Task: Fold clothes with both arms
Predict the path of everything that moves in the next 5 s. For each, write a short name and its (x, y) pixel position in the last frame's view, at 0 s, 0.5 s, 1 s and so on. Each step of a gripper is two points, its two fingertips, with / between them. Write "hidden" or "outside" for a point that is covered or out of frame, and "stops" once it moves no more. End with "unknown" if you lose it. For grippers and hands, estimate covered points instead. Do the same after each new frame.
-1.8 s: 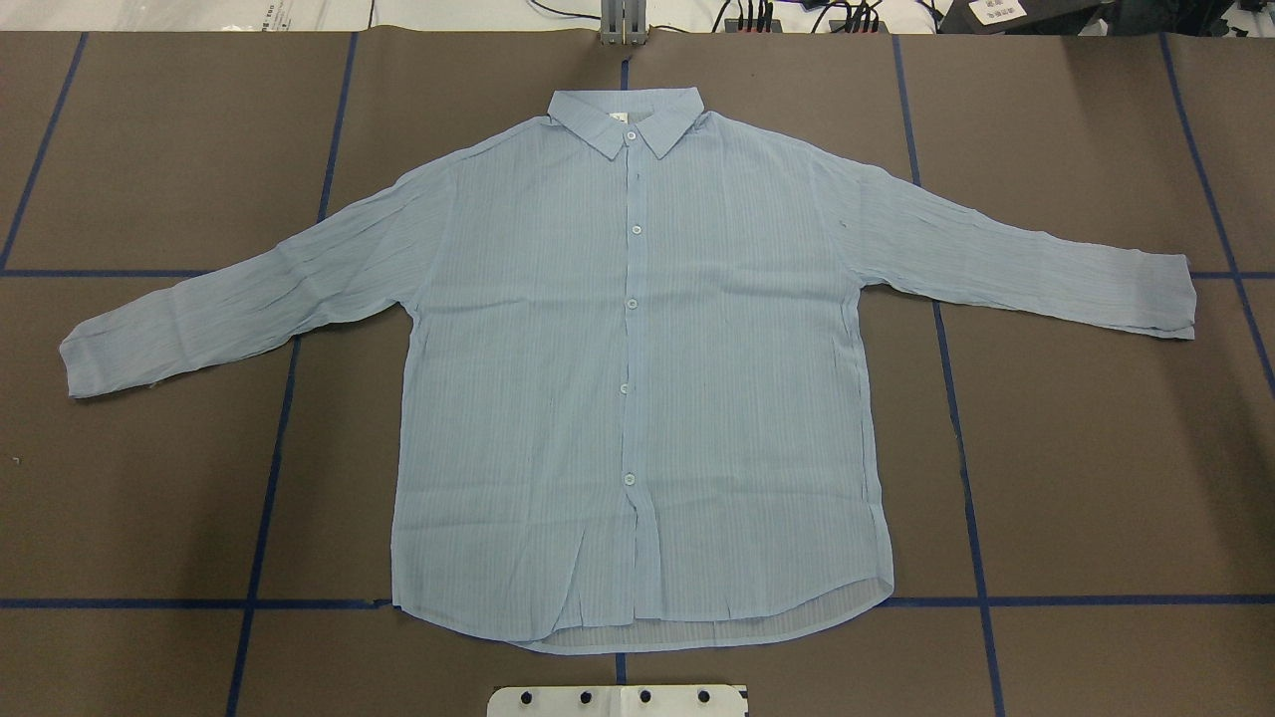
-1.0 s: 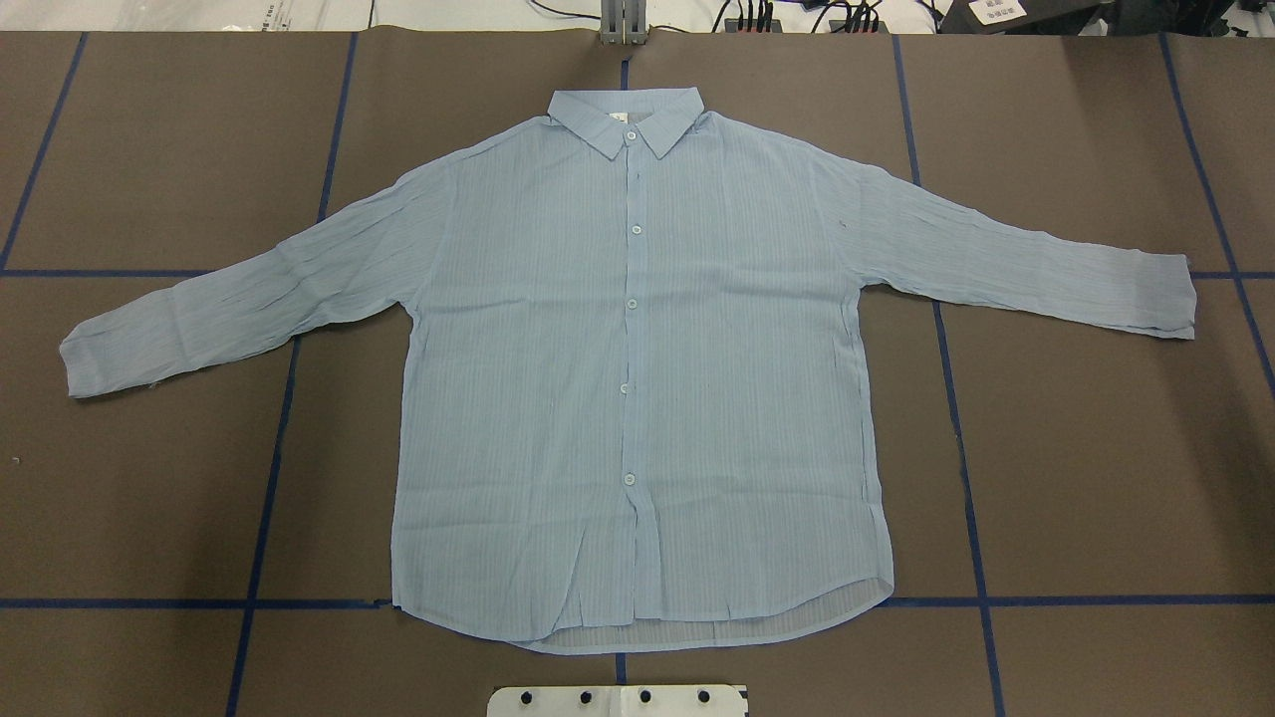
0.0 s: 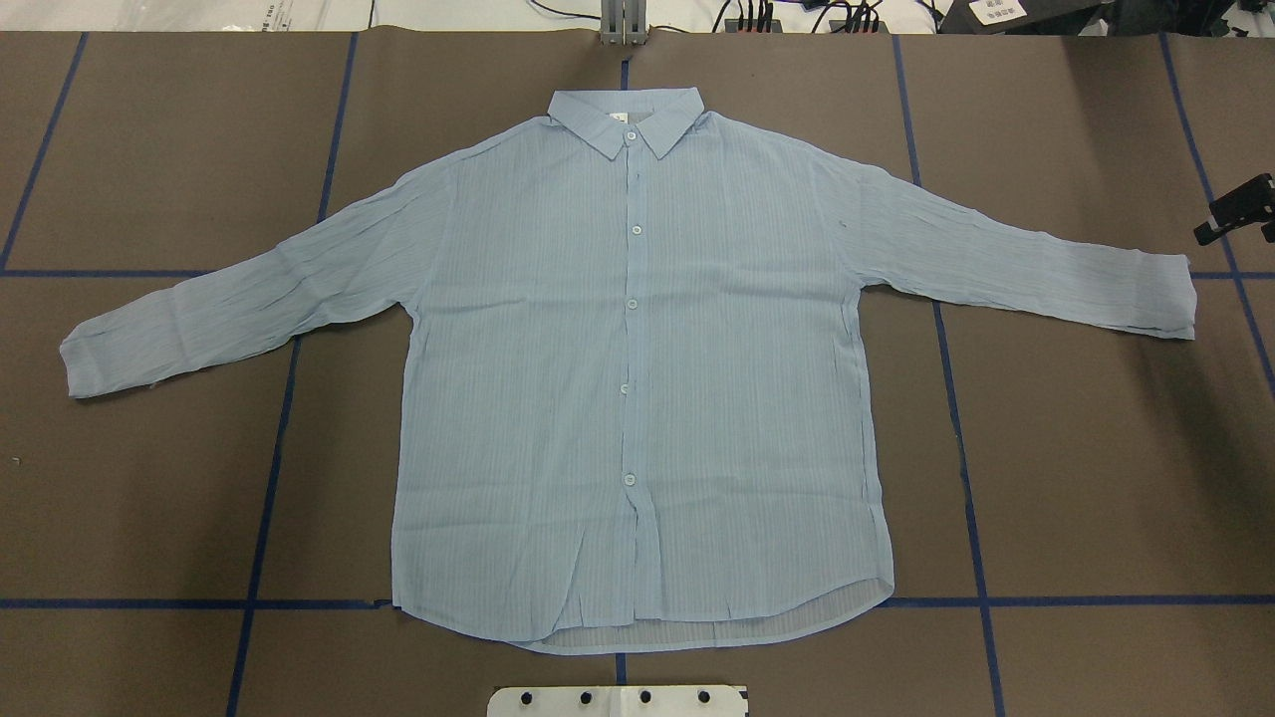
light blue button-up shirt: (634, 361) (634, 361) (634, 361) (634, 361) (634, 361) (634, 361) (634, 361) (631, 361) (617, 363) (604, 366) (594, 368)
robot's right gripper: (1202, 240)/(1265, 237) (1170, 235)/(1230, 234) (1152, 244)/(1212, 250) (1154, 259)/(1210, 264) (1161, 269)/(1212, 274) (1174, 275)/(1193, 277) (1176, 265)/(1176, 265) (1101, 234)/(1101, 234) (891, 248)/(891, 248) (672, 210)/(672, 210) (557, 189)/(557, 189)

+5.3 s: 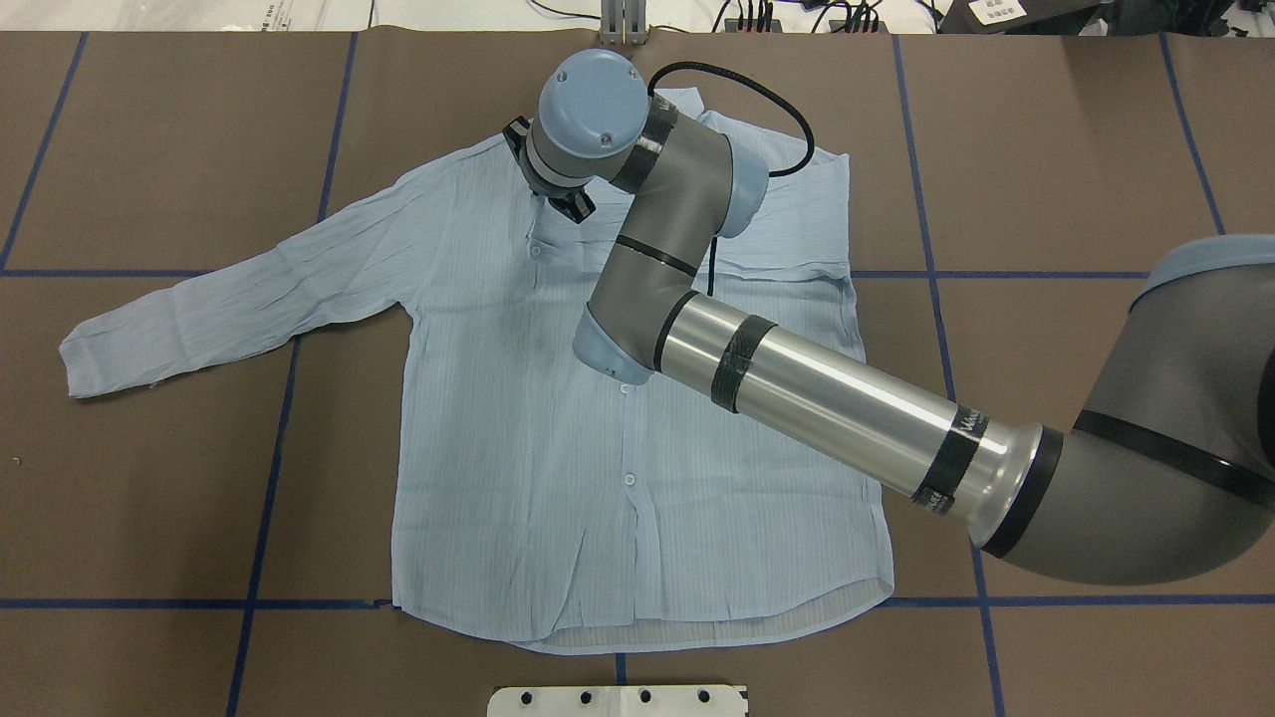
robot's left gripper: outside outside outside outside/(39, 301) (8, 314)/(68, 308) (37, 316)/(91, 311) (55, 327)/(106, 322) (57, 332)/(103, 327) (57, 338)/(102, 333) (63, 340)/(101, 336) (103, 325)/(104, 325)
robot's right gripper: (540, 188)/(540, 189) (522, 205)/(527, 211) (472, 206)/(514, 254) (470, 193)/(518, 251) (490, 190)/(537, 249) (504, 199)/(551, 256) (508, 202)/(555, 259) (511, 203)/(558, 259) stops

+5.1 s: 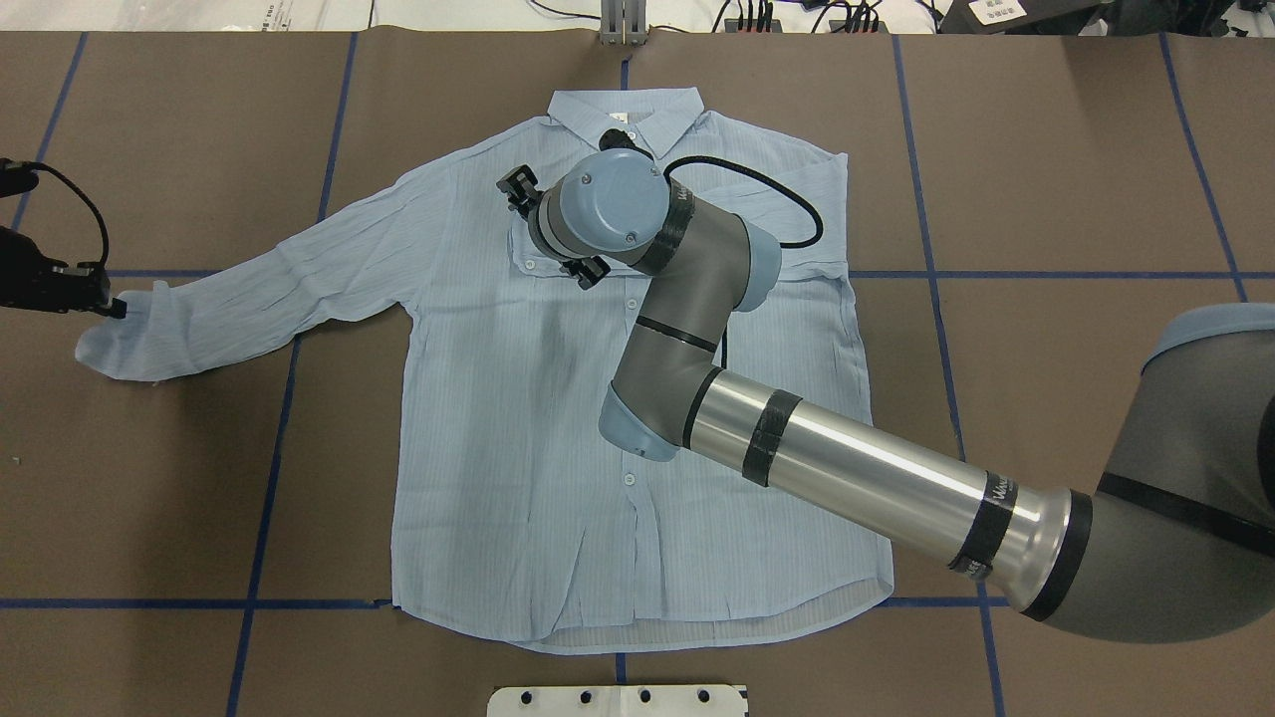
light blue button-up shirt: (596, 368) (614, 370) (630, 376) (639, 379) stops
robot's left gripper: (124, 311)/(125, 311) (296, 270)/(297, 270) (543, 247)/(544, 246) (675, 169)/(676, 169) (732, 209)/(733, 208) (777, 240)/(781, 236) (770, 257)/(818, 213) (674, 279)/(725, 232) (568, 270)/(615, 228) (520, 259)/(565, 217) (508, 265)/(553, 223)
robot's right gripper: (519, 208)/(566, 264) (586, 200)/(632, 255) (709, 172)/(758, 224) (772, 187)/(822, 236) (858, 180)/(911, 225) (923, 187)/(977, 229) (916, 202)/(969, 244) (879, 276)/(933, 324) (835, 420)/(901, 469) (830, 511)/(899, 554) (841, 531)/(904, 570)

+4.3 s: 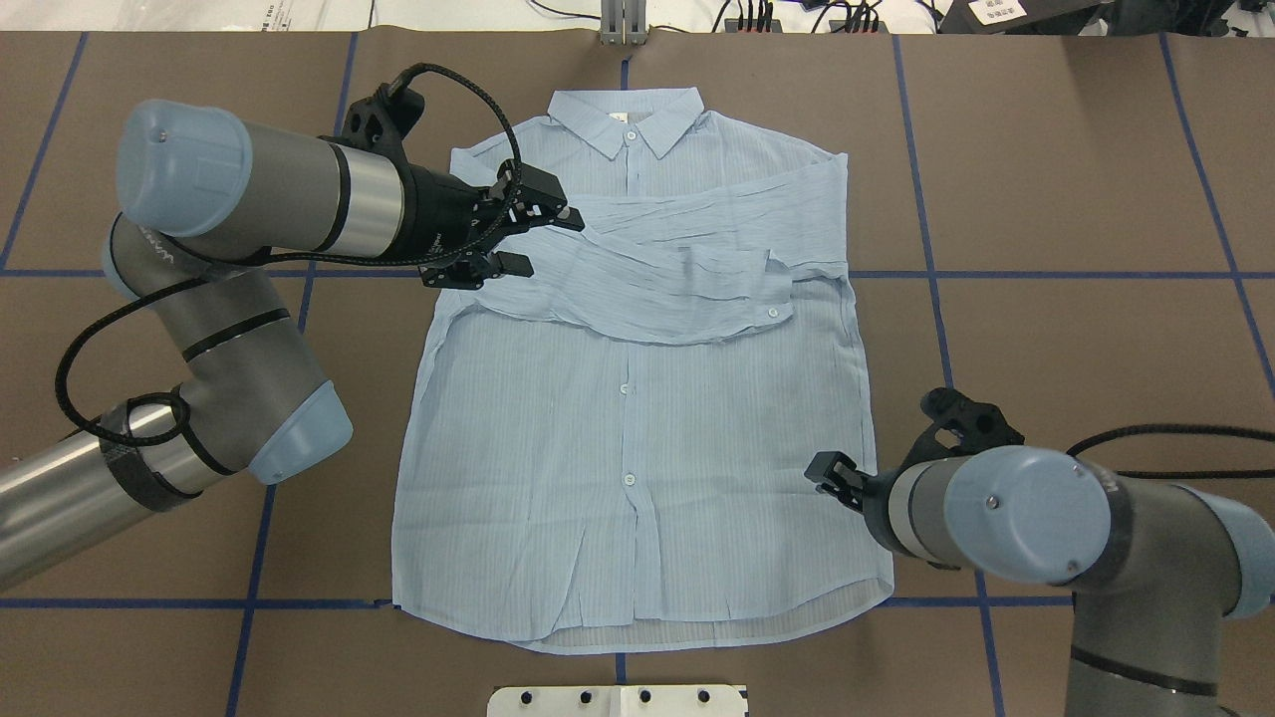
robot's left gripper: (534, 263)/(580, 220) (509, 263)/(555, 221) (508, 265)/(553, 224) (506, 265)/(552, 223) (506, 263)/(551, 221) (506, 263)/(551, 221) (504, 264)/(549, 221) (455, 309)/(502, 270) (405, 436)/(465, 410) (358, 545)/(422, 521) (380, 590)/(439, 567)
robot's right gripper: (825, 484)/(895, 532) (837, 525)/(903, 566) (848, 542)/(906, 578) (855, 554)/(905, 585) (859, 563)/(904, 591) (869, 575)/(893, 589) (883, 580)/(884, 580) (879, 571)/(879, 571) (878, 572)/(878, 572) stops

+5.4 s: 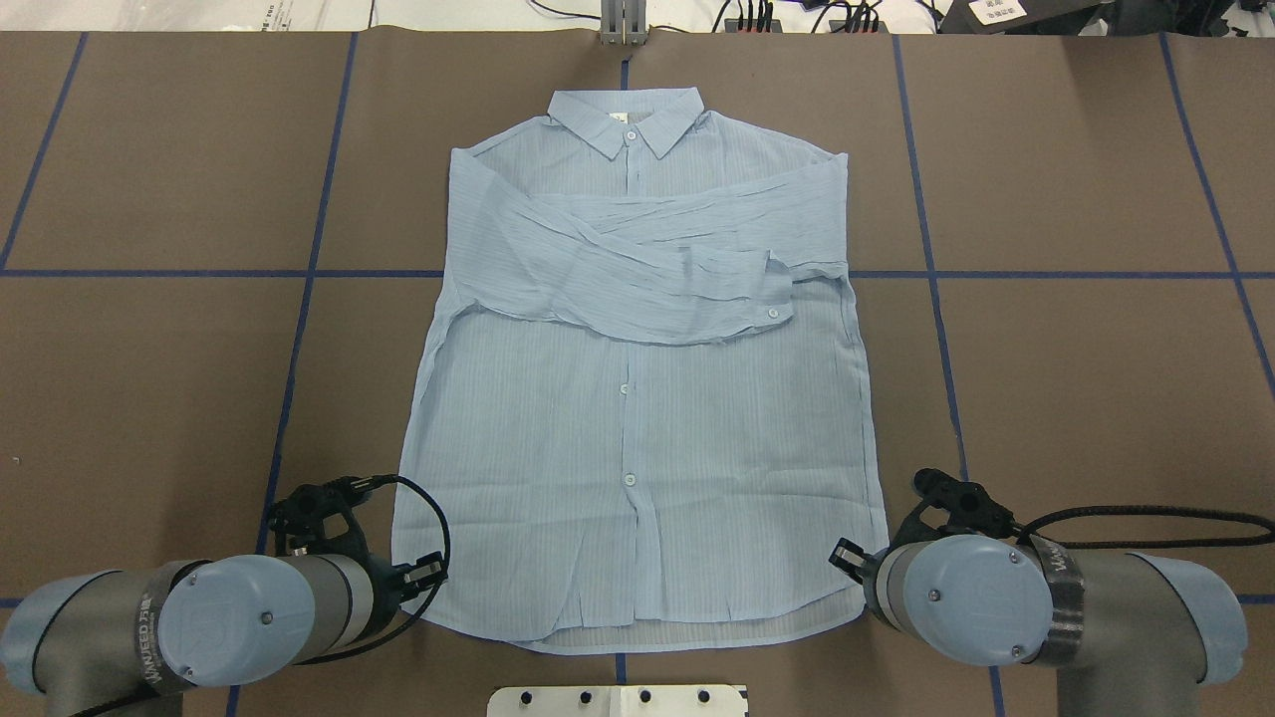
light blue button-up shirt: (641, 382) (641, 382) (641, 382) (641, 382) (641, 380) (641, 378) (641, 366) (641, 310) (643, 278) (645, 263) (644, 255)
robot's left gripper: (394, 592)/(435, 575) (405, 590)/(426, 581) (396, 600)/(428, 587) (412, 602)/(412, 602) (419, 611)/(419, 611) (426, 619)/(426, 619) (411, 511)/(412, 510) (418, 358)/(418, 358) (413, 290)/(413, 290) (434, 239)/(434, 238) (426, 198)/(426, 198)
robot's right gripper: (875, 582)/(876, 583) (874, 582)/(875, 582) (874, 583)/(874, 583) (874, 585)/(875, 585) (871, 583)/(872, 583) (886, 568)/(887, 568) (885, 479)/(885, 479) (886, 379)/(886, 379) (884, 302)/(884, 302) (890, 239)/(890, 239) (871, 199)/(871, 199)

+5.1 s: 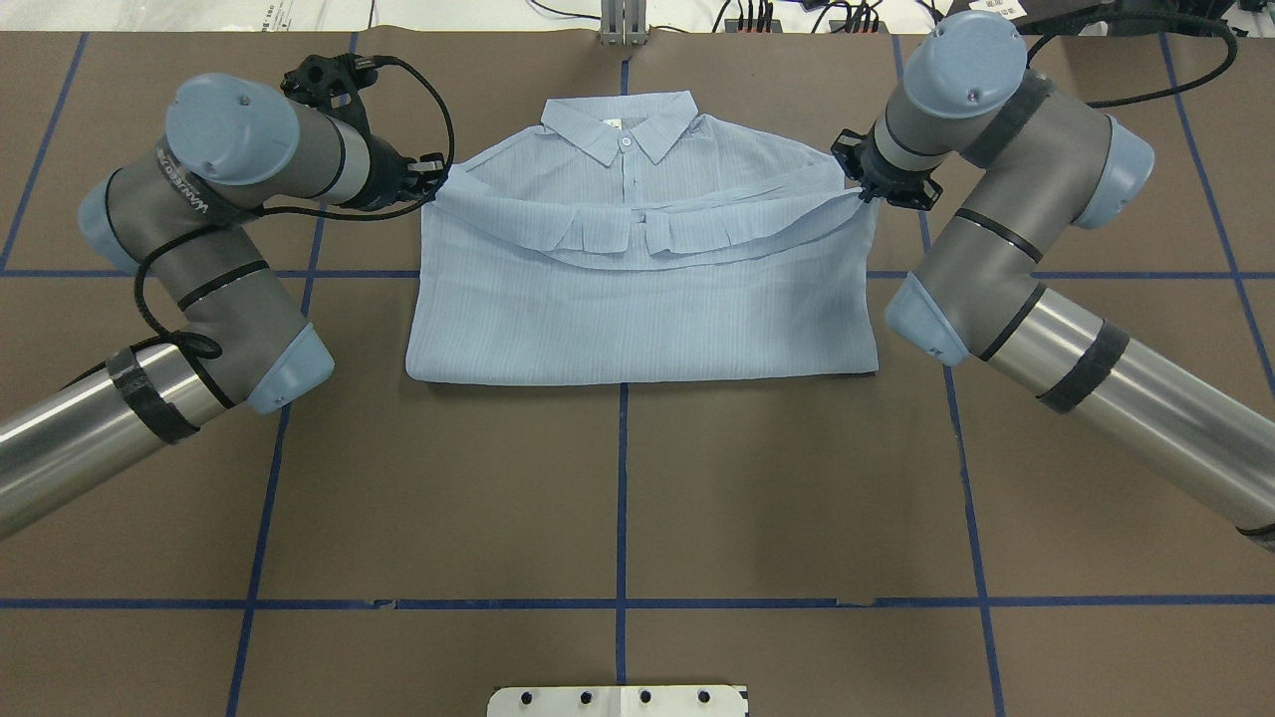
robot's left gripper: (429, 193)/(430, 193) (433, 190)/(433, 190) (442, 174)/(443, 174) (432, 153)/(432, 153) (426, 150)/(427, 150) (395, 145)/(420, 137) (355, 152)/(380, 143) (337, 161)/(362, 155) stops
robot's right gripper: (867, 195)/(867, 195) (853, 188)/(854, 189) (855, 179)/(855, 179) (852, 170)/(852, 170) (849, 171)/(849, 171) (829, 141)/(849, 154) (830, 173)/(880, 216) (831, 269)/(881, 317) (840, 301)/(889, 348) (832, 318)/(865, 348) (844, 330)/(844, 330)

